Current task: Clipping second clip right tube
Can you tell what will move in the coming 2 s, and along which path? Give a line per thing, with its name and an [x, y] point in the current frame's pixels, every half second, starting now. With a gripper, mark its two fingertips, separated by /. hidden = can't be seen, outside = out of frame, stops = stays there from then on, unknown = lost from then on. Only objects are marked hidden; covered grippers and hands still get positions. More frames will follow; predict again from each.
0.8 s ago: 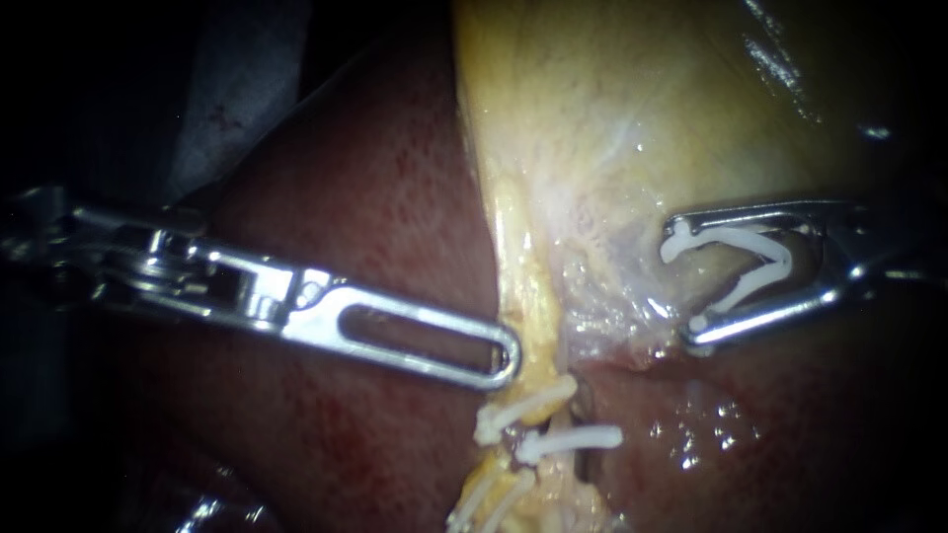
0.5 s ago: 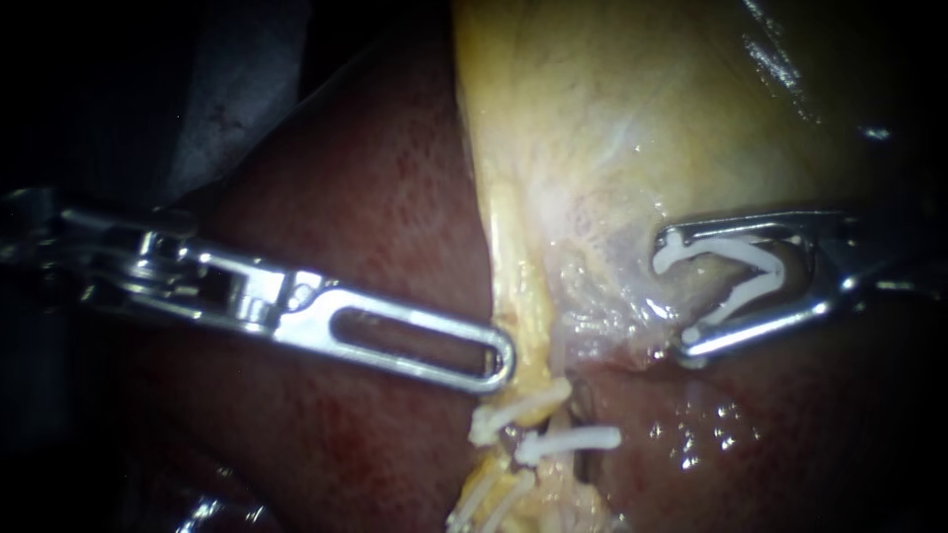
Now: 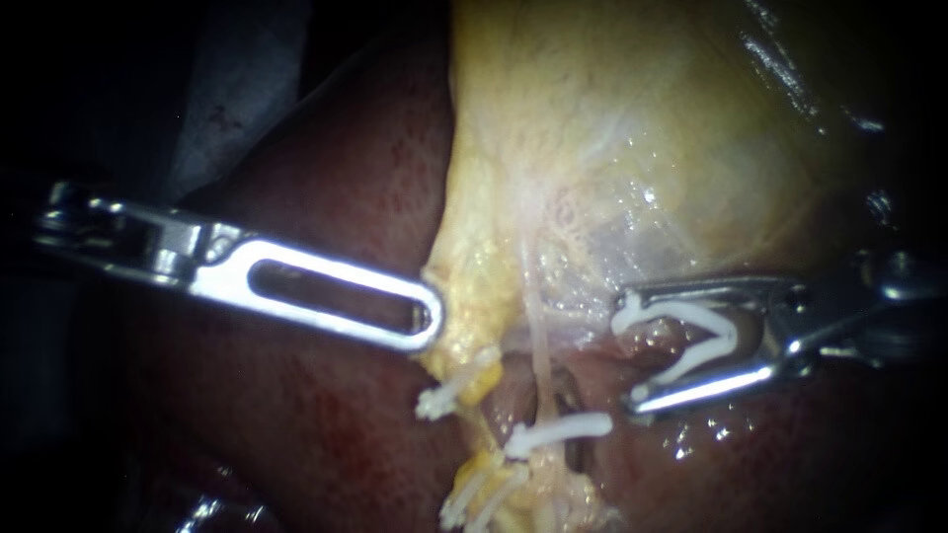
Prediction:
white surgical clip: [675, 345] [631, 375] [584, 390] [550, 386] [544, 386]
left gripper: [441, 321]/[437, 317] [428, 318]/[421, 314] [421, 318]/[412, 313] stops
right gripper: [616, 295]/[628, 407] [575, 328]/[585, 437] [530, 349]/[537, 448] [497, 361]/[496, 426] [492, 378]/[486, 407]

